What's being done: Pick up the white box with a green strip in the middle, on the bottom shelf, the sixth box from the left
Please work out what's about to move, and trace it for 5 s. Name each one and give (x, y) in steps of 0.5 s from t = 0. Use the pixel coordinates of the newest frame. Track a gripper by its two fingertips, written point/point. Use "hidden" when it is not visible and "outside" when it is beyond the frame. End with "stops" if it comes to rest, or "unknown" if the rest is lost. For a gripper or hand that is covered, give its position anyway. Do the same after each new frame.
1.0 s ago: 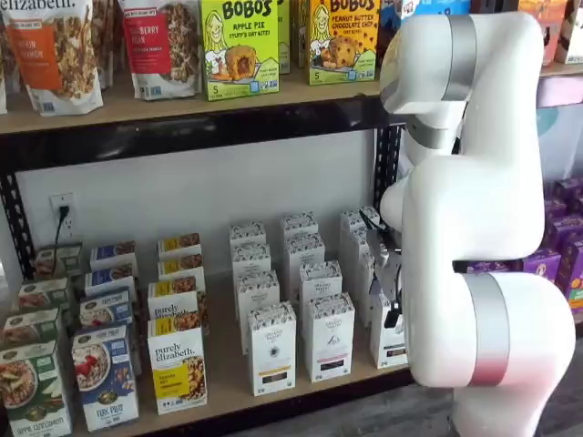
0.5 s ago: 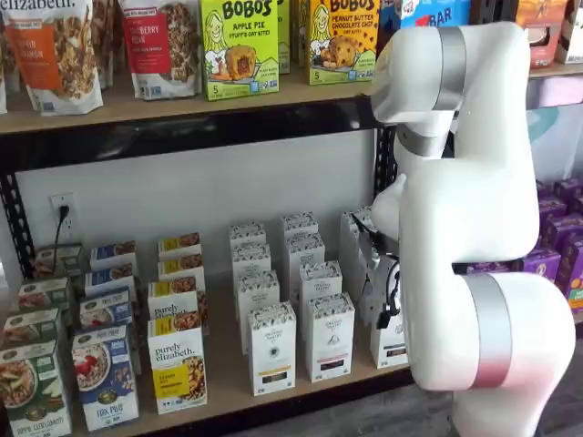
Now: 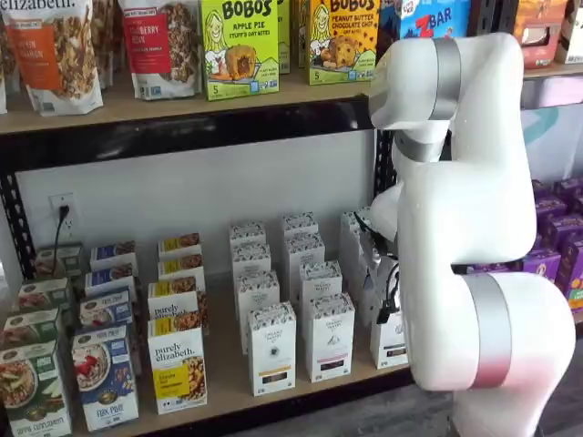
white box with green strip: (394, 329) (394, 329) (394, 329) (394, 329) (394, 329) (394, 329) (394, 329) (394, 329) (394, 332) (395, 338) (394, 350)
robot gripper: (401, 339)/(427, 341) (401, 333)/(427, 335) (404, 330)/(423, 328) (406, 330)/(418, 322) (406, 330)/(410, 315) (403, 327)/(404, 309) (402, 324)/(399, 304) (400, 321)/(395, 304) (400, 324)/(395, 310) (401, 330)/(396, 317) (400, 341)/(395, 328)

